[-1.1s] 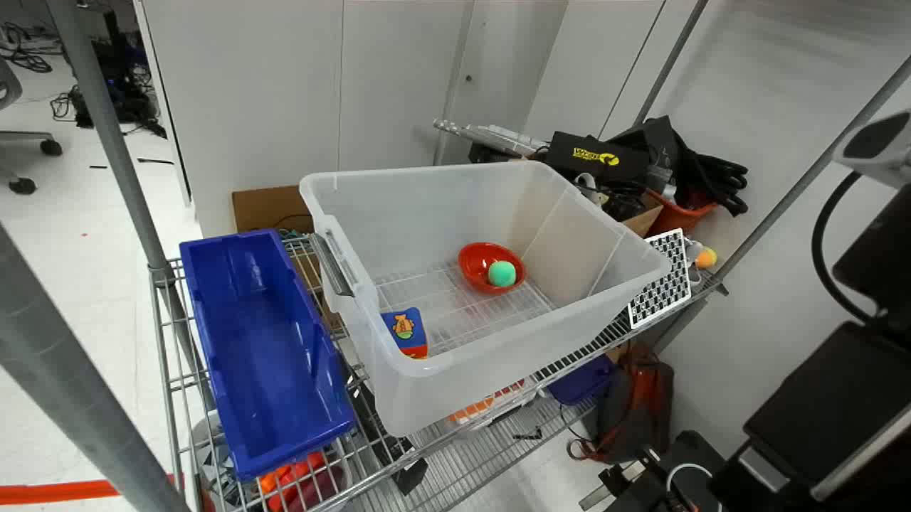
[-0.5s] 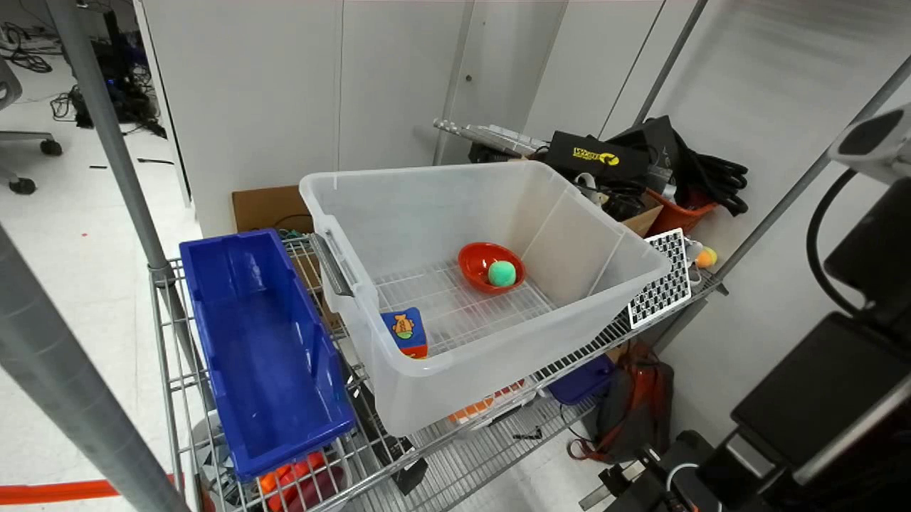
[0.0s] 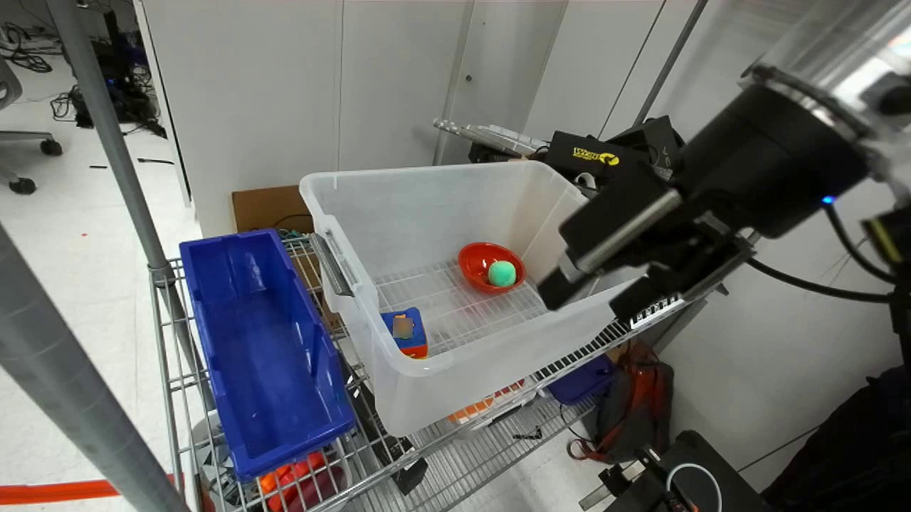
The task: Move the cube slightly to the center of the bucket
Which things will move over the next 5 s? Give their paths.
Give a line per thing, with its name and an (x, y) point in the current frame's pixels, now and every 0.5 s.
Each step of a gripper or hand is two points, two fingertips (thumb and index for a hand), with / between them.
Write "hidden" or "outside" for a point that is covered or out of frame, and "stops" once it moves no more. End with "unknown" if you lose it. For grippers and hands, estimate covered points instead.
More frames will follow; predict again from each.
colorful toy cube: (407, 337) (407, 337) (407, 337) (407, 337) (407, 337) (418, 328) (436, 312) (453, 296) (464, 302) (472, 314) (474, 320)
human hand: outside (846, 263)/(779, 292) (824, 326)/(759, 346) (806, 353)/(745, 371) (789, 380)/(731, 397) (792, 384)/(739, 400) (809, 372)/(761, 388) (826, 361)/(783, 376) (827, 364)/(789, 387) (823, 371)/(791, 403) (879, 296)/(842, 320)
gripper: (616, 312)/(551, 300) (503, 257)/(442, 235) (496, 268)/(447, 260) (464, 297)/(417, 294) (438, 315)/(402, 314) (418, 316)/(409, 315) (417, 322)/(416, 322) (452, 274)/(451, 273) (491, 289)/(490, 289) (493, 298)/(485, 297) (525, 309)/(491, 306)

